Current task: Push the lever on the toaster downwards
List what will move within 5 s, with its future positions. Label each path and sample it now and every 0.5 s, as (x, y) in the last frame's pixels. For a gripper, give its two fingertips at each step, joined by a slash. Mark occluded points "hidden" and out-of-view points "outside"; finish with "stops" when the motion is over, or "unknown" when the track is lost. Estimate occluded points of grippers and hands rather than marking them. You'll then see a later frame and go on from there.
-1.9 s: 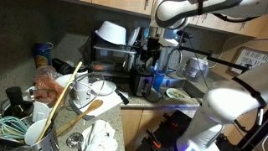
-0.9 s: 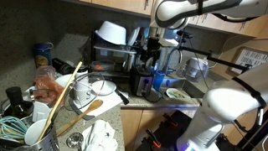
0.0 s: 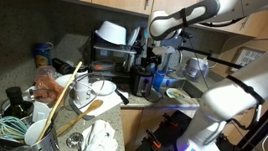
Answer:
gripper: (155, 70)/(145, 73) (155, 72)/(147, 73) (151, 75)/(150, 76) (154, 80)/(154, 80) (153, 80)/(153, 80) (150, 81)/(150, 81) (146, 81)/(146, 81) (145, 82)/(145, 82) (145, 81)/(145, 81) stops

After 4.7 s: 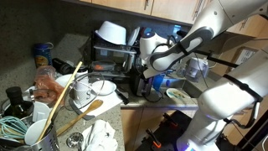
gripper: (147, 81)/(147, 81) (147, 82)/(147, 82) (147, 84)/(147, 84) (145, 84)/(145, 84) (145, 84)/(145, 84) (146, 82)/(146, 83) (144, 85)/(144, 85) (141, 89)/(141, 89) (139, 92)/(139, 92) (136, 93)/(136, 93) (137, 84)/(137, 84)

